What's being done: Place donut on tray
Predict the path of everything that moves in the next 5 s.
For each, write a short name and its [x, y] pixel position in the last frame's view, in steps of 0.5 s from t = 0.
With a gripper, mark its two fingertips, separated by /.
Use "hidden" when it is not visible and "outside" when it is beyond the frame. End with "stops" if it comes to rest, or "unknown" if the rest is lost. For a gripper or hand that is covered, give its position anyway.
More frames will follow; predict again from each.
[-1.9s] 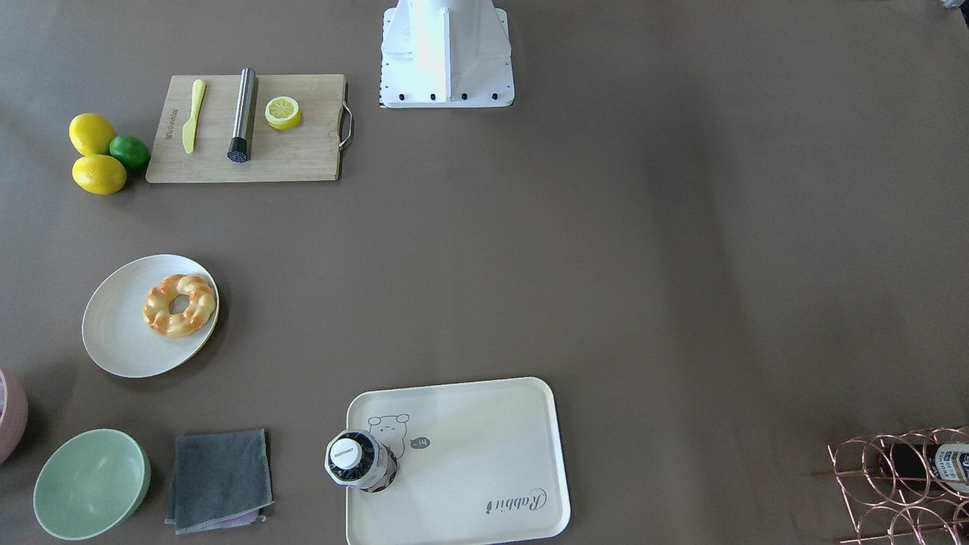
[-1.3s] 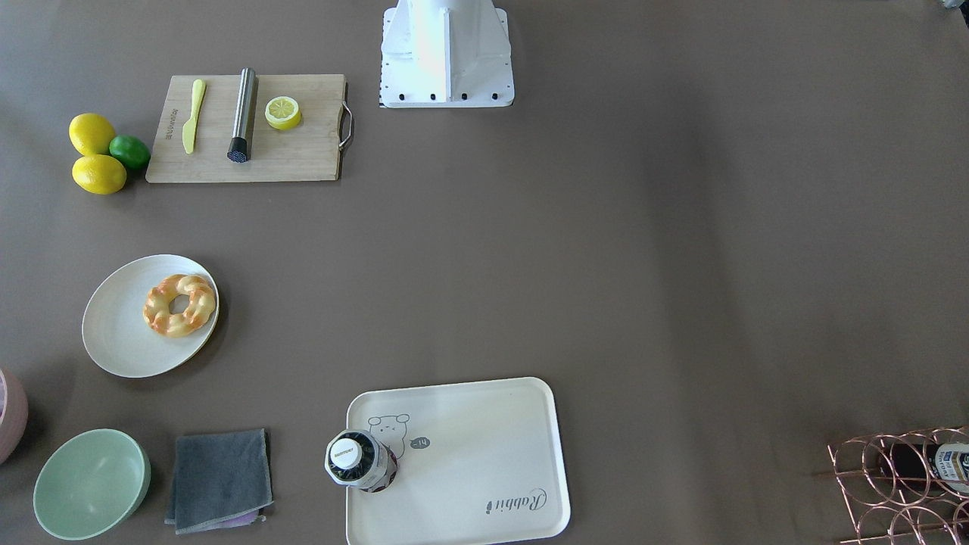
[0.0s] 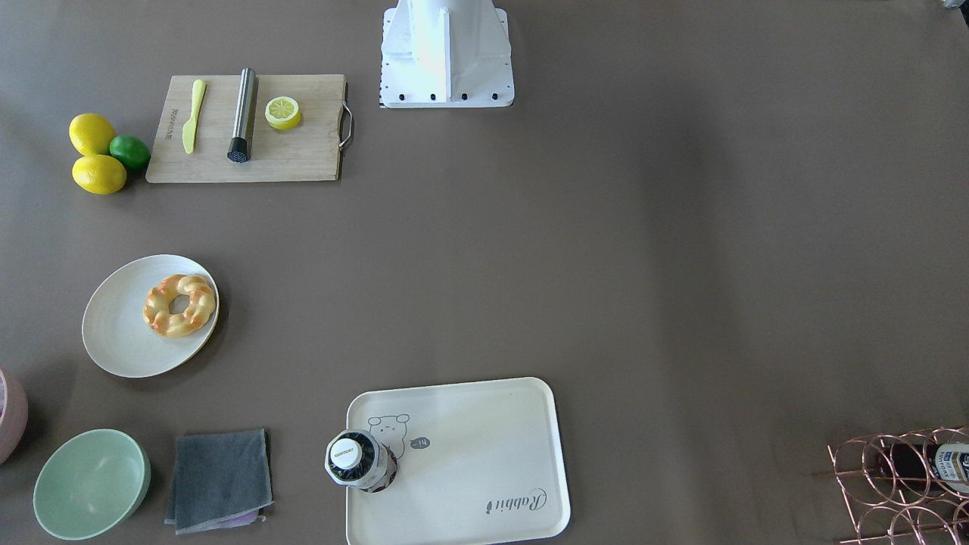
white round plate: [150, 315] [150, 315] [150, 315] [150, 315] [151, 315] [156, 314] [155, 307] [187, 296] [299, 270] [411, 245] [519, 220]
golden twisted donut: [180, 304] [180, 304] [180, 304] [180, 304] [181, 305] [184, 305] [182, 297] [212, 285] [322, 261] [431, 237] [537, 213]
robot's left gripper: outside outside outside outside outside outside outside outside outside outside/[929, 208] [858, 224]/[817, 210]
robot's right gripper: outside outside [114, 283]/[52, 290] [119, 308]/[69, 314] [122, 309]/[87, 310] [103, 303]/[87, 303] [105, 303]/[92, 303] [112, 299]/[109, 299] [178, 283]/[175, 283] [324, 256]/[322, 257] [463, 206]/[460, 206]

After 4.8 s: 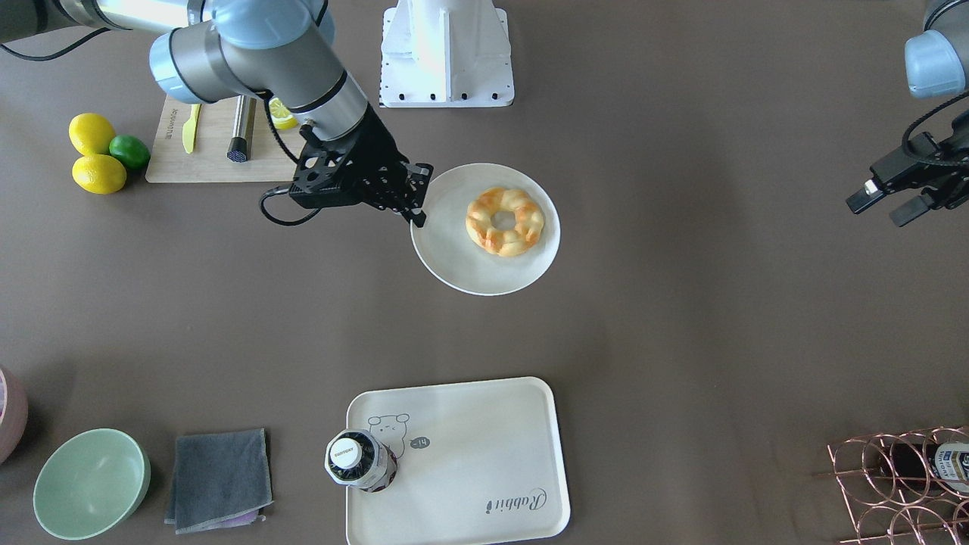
white round plate: [486, 229] [583, 202] [618, 195] [646, 191] [646, 197] stops
golden twisted donut: [504, 221] [601, 196] [635, 190] [663, 187] [663, 193] [663, 198] [662, 199] [661, 200] [660, 199] stops
robot's left gripper: [893, 222]/[852, 209] [808, 227]/[766, 212] [769, 233]/[729, 221] [750, 226]/[718, 214] [740, 209]/[711, 197] [736, 205]/[712, 195] [728, 204]/[705, 194] [712, 197]/[704, 193] stops
robot's right gripper: [422, 223]/[419, 223] [518, 190]/[515, 190] [562, 177]/[559, 177] [577, 179]/[574, 179] [576, 187]/[573, 187] [575, 188]/[572, 188] [575, 189]/[571, 189] [574, 190]/[571, 190] [574, 190]/[571, 190] [576, 187]/[573, 187] [595, 181]/[554, 183]

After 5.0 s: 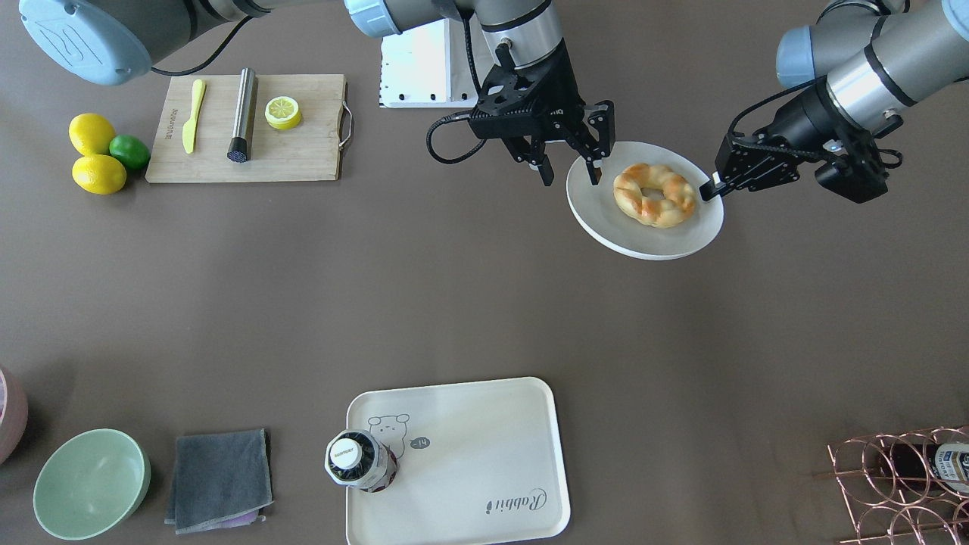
white round plate: [645, 200] [634, 266] [622, 335] [590, 419] [542, 446] [510, 464] [500, 469] [490, 474] stops
golden twisted donut: [654, 195] [643, 257] [629, 321] [599, 402] [548, 428] [513, 444] [498, 448] [484, 452] stops
robot's left gripper: [706, 197]/[703, 196] [696, 231]/[695, 231] [682, 312]/[681, 312] [650, 383]/[647, 384] [600, 413]/[598, 414] [569, 422]/[567, 423] [548, 431]/[546, 432] [542, 411]/[506, 426] [639, 359]/[586, 371] [821, 316]/[763, 317] outside/[945, 266]
robot's right gripper: [594, 182]/[555, 183] [596, 146]/[531, 151] [576, 117]/[509, 125] [560, 107]/[491, 116] [483, 164]/[416, 171] [305, 246]/[235, 252] [216, 265]/[143, 273] [182, 269]/[108, 277] [94, 274]/[14, 285] outside outside

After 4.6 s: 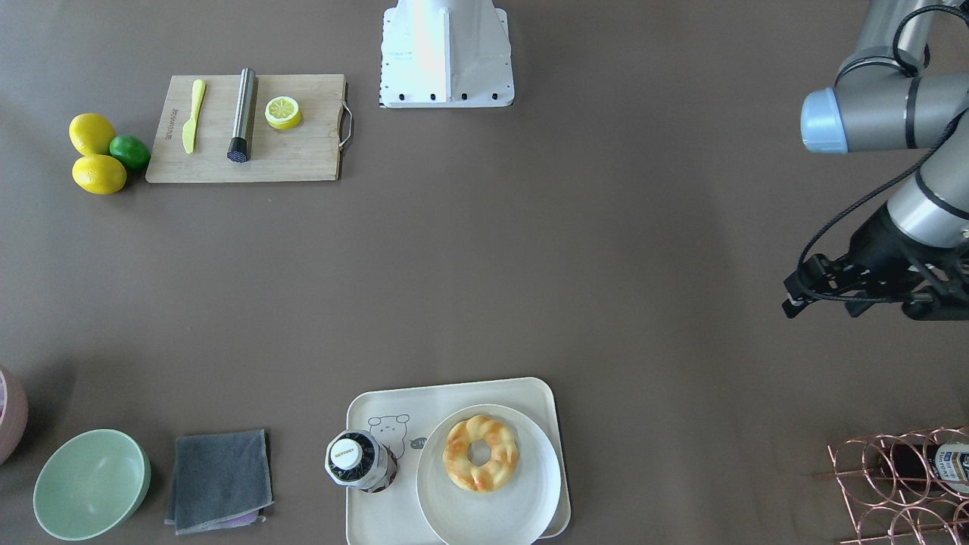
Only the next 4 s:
robot's left gripper: [847, 312]/[789, 312] outside/[963, 257] outside outside outside outside outside stops

